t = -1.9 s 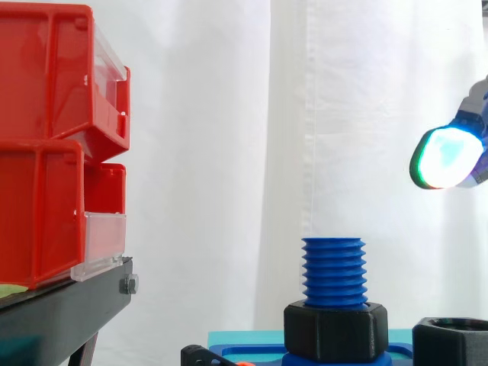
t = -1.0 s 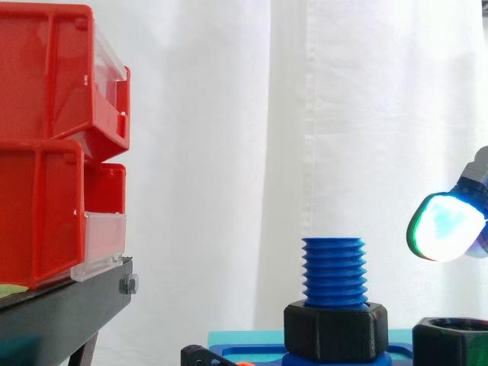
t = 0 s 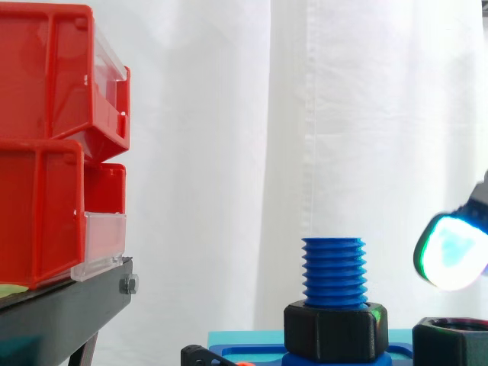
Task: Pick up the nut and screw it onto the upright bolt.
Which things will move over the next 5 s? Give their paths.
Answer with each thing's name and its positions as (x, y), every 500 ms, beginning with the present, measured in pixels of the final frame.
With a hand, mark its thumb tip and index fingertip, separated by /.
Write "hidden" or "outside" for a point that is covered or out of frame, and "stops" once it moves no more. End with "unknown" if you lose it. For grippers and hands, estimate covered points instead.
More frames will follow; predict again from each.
black hex nut: (464, 348) (464, 348) (464, 348) (464, 348) (465, 348) (471, 350) (475, 351) (477, 351) (475, 345) (479, 311) (470, 239)
five-fingered robot hand: (486, 257)/(444, 273) (486, 262)/(432, 277) (486, 266)/(424, 281) (486, 271)/(422, 286) (486, 296)/(424, 310) (486, 310)/(422, 323) (486, 315)/(421, 325) (486, 321)/(428, 329) (486, 320)/(431, 326) (486, 288)/(429, 299) (486, 219)/(413, 242)

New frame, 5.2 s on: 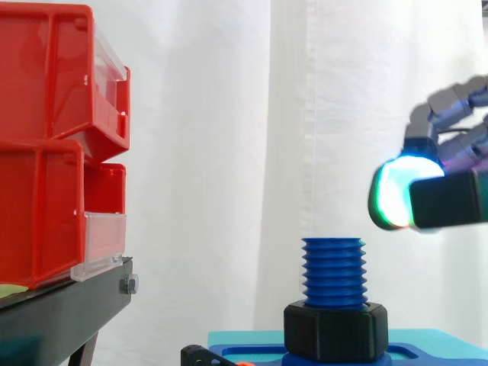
black hex nut: (460, 200) (419, 171) (378, 143) (352, 151) (339, 181) (335, 200) (335, 205) (335, 213) (335, 214) (336, 217) (336, 225)
five-fingered robot hand: (486, 181)/(400, 211) (455, 150)/(358, 186) (422, 120)/(316, 160) (396, 131)/(292, 165) (379, 167)/(283, 189) (374, 190)/(278, 206) (374, 195)/(278, 210) (374, 204)/(277, 218) (374, 204)/(277, 219) (376, 207)/(278, 220) (373, 213)/(276, 228)

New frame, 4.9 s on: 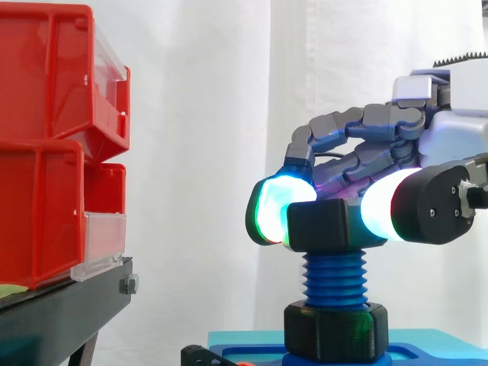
black hex nut: (336, 225) (336, 226) (336, 226) (334, 237) (333, 241) stops
five-fingered robot hand: (374, 213)/(276, 227) (373, 213)/(276, 229) (373, 213)/(278, 233) (371, 227)/(282, 260) (371, 236)/(279, 271) (372, 241)/(273, 271) (372, 233)/(266, 267) (365, 174)/(252, 247) (359, 116)/(238, 227) (361, 76)/(234, 220) (372, 71)/(243, 231)

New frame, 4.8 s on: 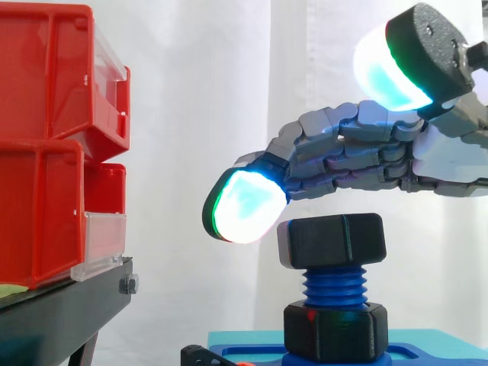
five-fingered robot hand: (369, 69)/(239, 226) (377, 73)/(249, 238) (378, 84)/(251, 237) (374, 101)/(262, 240) (374, 122)/(273, 252) (376, 138)/(285, 267) (370, 117)/(285, 247) (358, 71)/(266, 198) (347, 25)/(248, 149) (352, 3)/(232, 125) (371, 7)/(233, 143)

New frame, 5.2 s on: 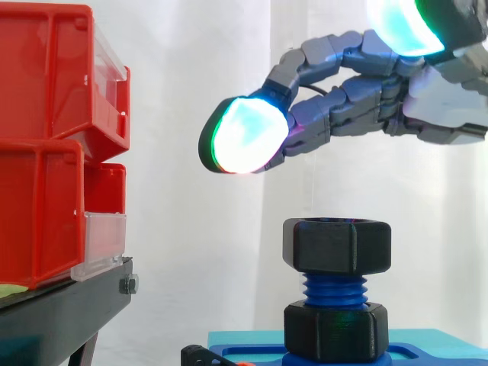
five-fingered robot hand: (380, 12)/(237, 156) (374, 69)/(231, 204) (364, 104)/(241, 230) (360, 123)/(260, 235) (348, 128)/(294, 217) (329, 74)/(292, 161) (314, 46)/(197, 135) (319, 91)/(204, 187) (325, 133)/(213, 233) (334, 157)/(236, 255) (336, 174)/(256, 264)

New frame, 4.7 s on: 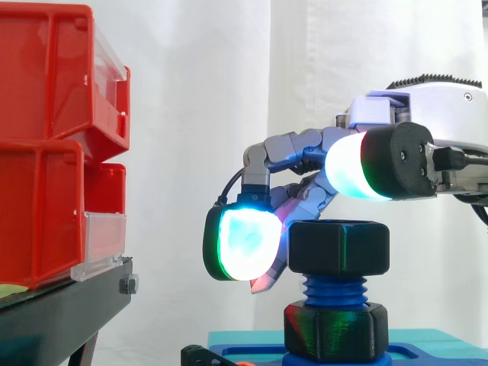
five-fingered robot hand: (338, 166)/(245, 265) (335, 179)/(264, 263) (335, 188)/(287, 264) (340, 172)/(285, 256) (339, 148)/(237, 228) (344, 142)/(226, 227) (348, 160)/(243, 249) (348, 173)/(259, 263) (345, 174)/(270, 265) (341, 168)/(279, 257) (339, 155)/(287, 237)

